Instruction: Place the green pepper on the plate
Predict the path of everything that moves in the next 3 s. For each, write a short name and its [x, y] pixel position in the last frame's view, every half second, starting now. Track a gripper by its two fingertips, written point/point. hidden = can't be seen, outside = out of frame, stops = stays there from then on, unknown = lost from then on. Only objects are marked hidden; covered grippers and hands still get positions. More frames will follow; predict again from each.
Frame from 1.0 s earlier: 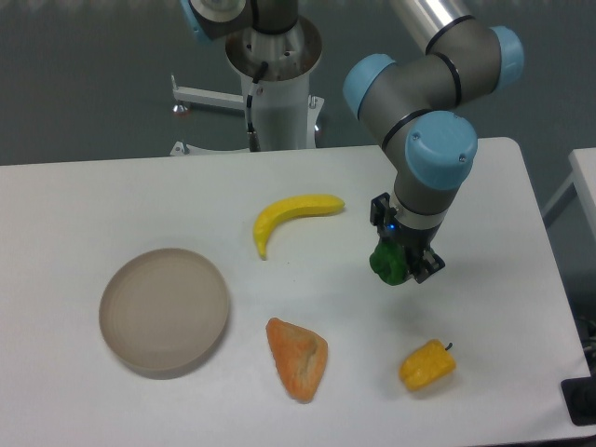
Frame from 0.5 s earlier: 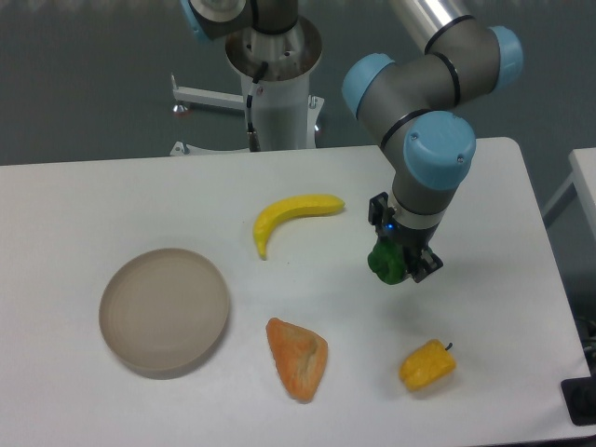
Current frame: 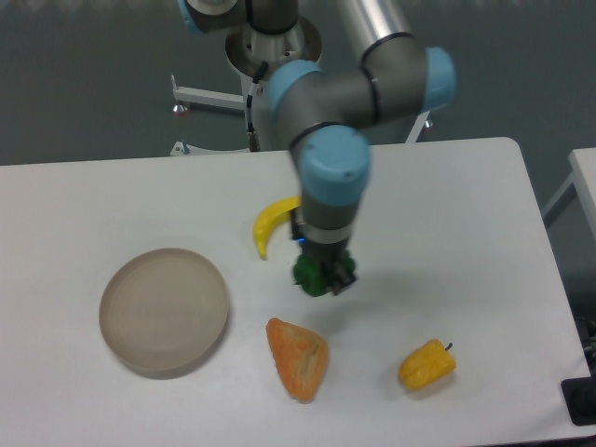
green pepper: [322, 272] [199, 287] [160, 297] stops
gripper: [331, 275]/[326, 268] [205, 290]/[200, 283] [163, 314]/[142, 284] [169, 311]/[139, 271] [292, 290]/[260, 251] [391, 272]/[363, 229] [409, 266]/[383, 223]

